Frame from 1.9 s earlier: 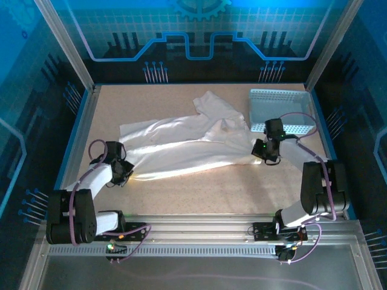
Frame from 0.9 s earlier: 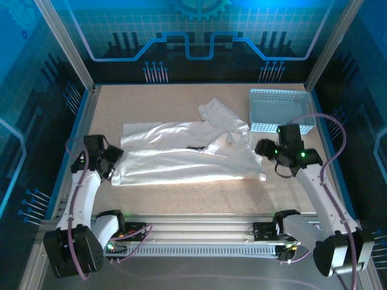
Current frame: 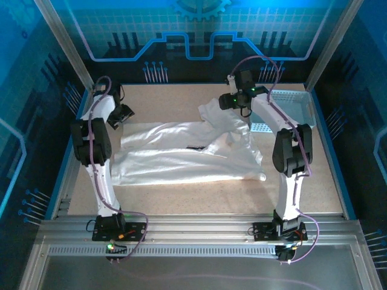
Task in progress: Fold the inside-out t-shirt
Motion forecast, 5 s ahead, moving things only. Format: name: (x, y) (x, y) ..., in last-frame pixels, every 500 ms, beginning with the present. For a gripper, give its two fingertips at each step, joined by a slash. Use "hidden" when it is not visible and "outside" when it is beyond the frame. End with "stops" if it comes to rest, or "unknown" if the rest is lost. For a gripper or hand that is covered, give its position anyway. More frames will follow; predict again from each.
white t-shirt: (194, 149) (194, 149) (194, 149) (194, 149) (194, 150) (193, 148) (192, 147) (191, 150) (190, 155) (189, 160) (189, 161)
robot's left gripper: (118, 126)/(129, 118) (122, 130)/(130, 124) (124, 127)/(128, 124) (126, 126)/(126, 125) (125, 127)/(125, 127) (118, 119)/(119, 119) (119, 123)/(120, 122) (117, 123)/(117, 123) (118, 127)/(118, 127) (114, 154)/(114, 154) (114, 173)/(116, 168)
robot's right gripper: (223, 103)/(235, 101) (219, 103)/(231, 100) (215, 101)/(227, 98) (214, 103)/(224, 100) (219, 106)/(219, 106) (224, 97)/(225, 97) (224, 97)/(225, 97) (233, 106)/(234, 106) (238, 109)/(238, 109) (245, 140)/(246, 140) (244, 157)/(251, 158)

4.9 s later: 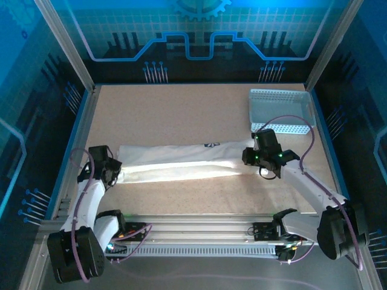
white t-shirt: (189, 161) (189, 162) (188, 162) (187, 163) (189, 163) (195, 162) stops
robot's left gripper: (115, 169)/(115, 169) (104, 167)/(110, 153) (130, 163)/(138, 152) (124, 159)/(134, 147) (137, 163)/(147, 152) (160, 126)/(169, 117) (185, 120)/(201, 113) (172, 186)/(191, 182) (189, 204)/(204, 203) (190, 203)/(201, 202) (193, 203)/(202, 202)
robot's right gripper: (245, 155)/(248, 156) (243, 145)/(254, 146) (231, 150)/(240, 151) (234, 148)/(245, 149) (228, 153)/(238, 154) (224, 180)/(235, 180) (202, 169)/(215, 167) (235, 182)/(247, 182) (232, 192)/(244, 193) (222, 199)/(229, 199) (217, 195)/(225, 196)

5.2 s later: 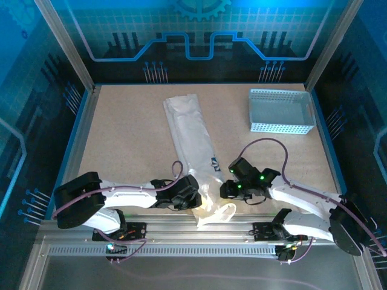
white t-shirt: (197, 161) (197, 163) (195, 163) (186, 132) (185, 130) (184, 128) (184, 125) stops
robot's left gripper: (194, 203)/(199, 202) (196, 204)/(197, 204) (189, 196)/(190, 196) (176, 137)/(177, 136) (171, 114)/(172, 113) (171, 112)/(172, 109) (154, 112)/(160, 102) (171, 108)/(179, 103) (177, 99)/(180, 97) (155, 85)/(159, 79) (171, 101)/(178, 98)
robot's right gripper: (222, 194)/(231, 195) (227, 202)/(228, 202) (225, 195)/(226, 195) (203, 130)/(203, 130) (189, 102)/(190, 102) (186, 100)/(188, 100) (194, 101)/(205, 101) (196, 105)/(204, 105) (187, 105)/(194, 104) (189, 95)/(196, 95) (197, 100)/(205, 100)

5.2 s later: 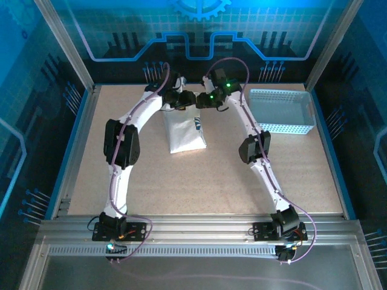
white t-shirt: (183, 122) (183, 122) (183, 121) (183, 121) (184, 121) (184, 121) (187, 127) (190, 132) (192, 135) (192, 135) (192, 142)
robot's left gripper: (186, 104)/(193, 102) (178, 98)/(185, 95) (172, 83)/(182, 77) (155, 110)/(168, 102) (163, 109)/(172, 102) (169, 108)/(175, 104) (172, 119)/(177, 115) (169, 122)/(179, 116) (158, 125)/(171, 117) (163, 123)/(174, 117) (176, 125)/(183, 122)
robot's right gripper: (197, 106)/(205, 105) (202, 106)/(211, 105) (197, 110)/(207, 108) (196, 104)/(207, 105) (192, 104)/(202, 106) (187, 106)/(192, 108) (192, 116)/(197, 116) (200, 117)/(211, 114) (217, 123)/(233, 118) (201, 125)/(212, 123) (201, 149)/(209, 147)

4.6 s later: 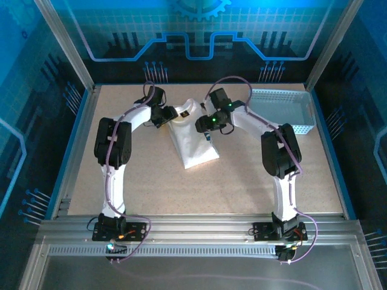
white t-shirt: (192, 135) (192, 144) (192, 155) (192, 155) (192, 156) (193, 157) (193, 146) (193, 132) (192, 119) (193, 107) (195, 96)
robot's left gripper: (165, 123)/(174, 117) (180, 127)/(186, 125) (173, 131)/(183, 127) (176, 130)/(186, 127) (182, 130)/(189, 127) (183, 130)/(185, 130) (179, 120)/(181, 119) (178, 98)/(180, 97) (179, 80)/(180, 79) (186, 83)/(187, 82) (186, 72)/(187, 71)
robot's right gripper: (199, 129)/(209, 126) (199, 156)/(208, 154) (207, 138)/(219, 138) (211, 136)/(222, 137) (203, 134)/(212, 134) (203, 134)/(207, 134) (203, 121)/(205, 121) (204, 98)/(205, 98) (204, 81)/(206, 80) (203, 84)/(205, 84) (202, 75)/(203, 74)

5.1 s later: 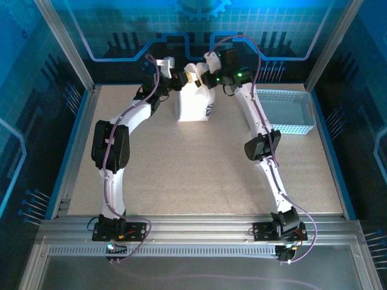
white t-shirt: (195, 94) (197, 110) (202, 121) (207, 137) (213, 153) (212, 154) (209, 148) stops
robot's left gripper: (186, 75)/(188, 74) (188, 98)/(189, 99) (192, 108)/(193, 109) (197, 131)/(198, 131) (199, 138)/(200, 139) (191, 132)/(192, 132) (181, 123)/(190, 119) (183, 126)/(195, 123) (194, 153)/(202, 150) (184, 147)/(195, 142) (185, 149)/(193, 145)
robot's right gripper: (202, 78)/(204, 77) (201, 97)/(202, 96) (205, 102)/(207, 101) (218, 127)/(220, 126) (225, 134)/(227, 133) (214, 130)/(216, 129) (211, 115)/(222, 113) (220, 128)/(231, 126) (213, 155)/(219, 156) (221, 141)/(229, 142) (223, 142)/(231, 143)

